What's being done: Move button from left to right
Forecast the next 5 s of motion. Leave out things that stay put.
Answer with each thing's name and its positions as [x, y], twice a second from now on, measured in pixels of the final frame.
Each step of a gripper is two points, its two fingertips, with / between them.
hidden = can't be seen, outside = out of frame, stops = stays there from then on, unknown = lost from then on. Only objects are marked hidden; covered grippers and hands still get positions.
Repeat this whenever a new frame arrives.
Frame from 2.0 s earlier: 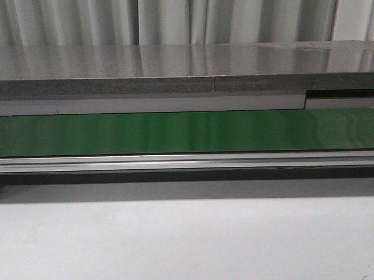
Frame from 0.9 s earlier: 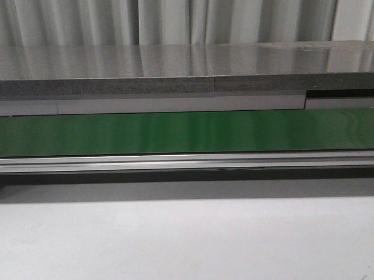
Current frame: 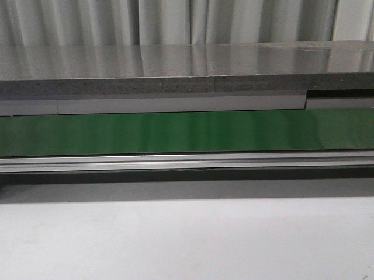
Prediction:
black push button with yellow cap: hidden hidden hidden hidden [3, 122] [16, 126] [36, 127] [62, 126] [88, 125] [114, 125] [137, 125]

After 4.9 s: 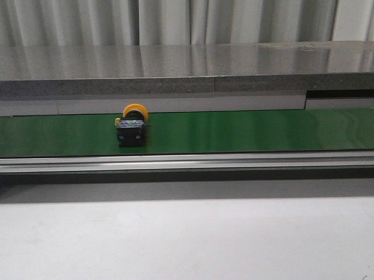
black push button with yellow cap: [132, 125] [158, 124] [184, 124] [209, 123] [235, 122] [261, 122] [284, 122] [308, 121] [324, 121] [343, 100] [369, 68]
robot's right gripper: outside outside outside outside outside outside [335, 86]/outside [315, 116]/[356, 115] [318, 135]/[344, 133] [331, 112]/[354, 111] outside

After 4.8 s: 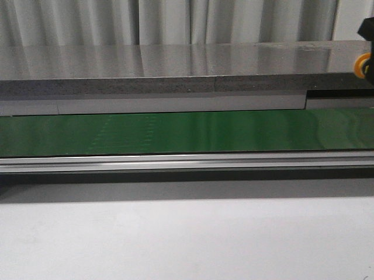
robot's right gripper: outside outside outside outside outside outside outside [339, 54]/[366, 53] [364, 30]/outside outside outside

